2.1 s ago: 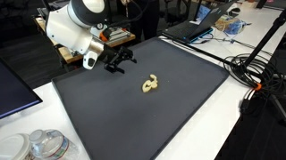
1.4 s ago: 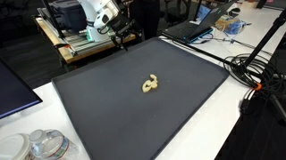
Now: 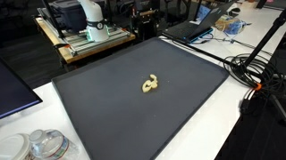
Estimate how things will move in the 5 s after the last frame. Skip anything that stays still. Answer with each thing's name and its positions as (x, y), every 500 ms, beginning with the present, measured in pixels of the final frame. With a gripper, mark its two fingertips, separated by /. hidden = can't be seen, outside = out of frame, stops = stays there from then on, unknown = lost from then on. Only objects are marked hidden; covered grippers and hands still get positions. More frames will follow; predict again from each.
gripper: (140, 37)/(156, 33) (144, 34)/(160, 33) (153, 41)/(169, 40) (154, 54)/(170, 53) (152, 63)/(169, 62) (148, 68)/(165, 69) (146, 74)/(162, 78) (146, 79)/(161, 84) (144, 82)/(157, 89) (143, 84)/(155, 92) (146, 87)/(152, 91)

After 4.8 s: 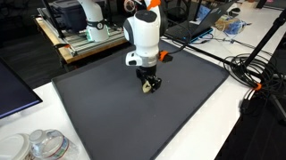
pale yellow dough: (150, 84) (152, 84) (154, 83) stops
gripper: (144, 86)/(153, 91) (148, 88)/(151, 89) (151, 87)/(152, 87) (153, 86)/(154, 86) (152, 86)/(153, 86) (150, 83)/(156, 86) (149, 75)/(164, 81) (153, 68)/(169, 74) (156, 61)/(172, 68) (159, 59)/(175, 65) (156, 60)/(172, 63)

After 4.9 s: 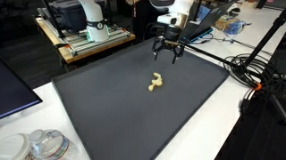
gripper: (156, 60)/(172, 63) (151, 60)/(166, 59) (150, 56)/(164, 51) (146, 55)/(161, 48) (136, 57)/(151, 50) (138, 62)/(154, 56) (139, 70)/(156, 63) (137, 77)/(155, 69) (136, 81)/(155, 73) (142, 84)/(160, 76) (151, 83)/(168, 75)

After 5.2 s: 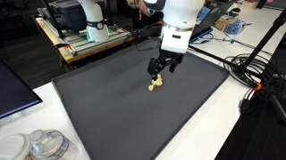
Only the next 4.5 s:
gripper: (154, 79)/(170, 72) (160, 71)/(174, 67) (165, 66)/(179, 65) (165, 62)/(179, 63) (156, 59)/(172, 60) (147, 55)/(164, 55) (142, 51)/(159, 48) (141, 48)/(158, 42) (141, 44)/(157, 38) (139, 37)/(155, 31)

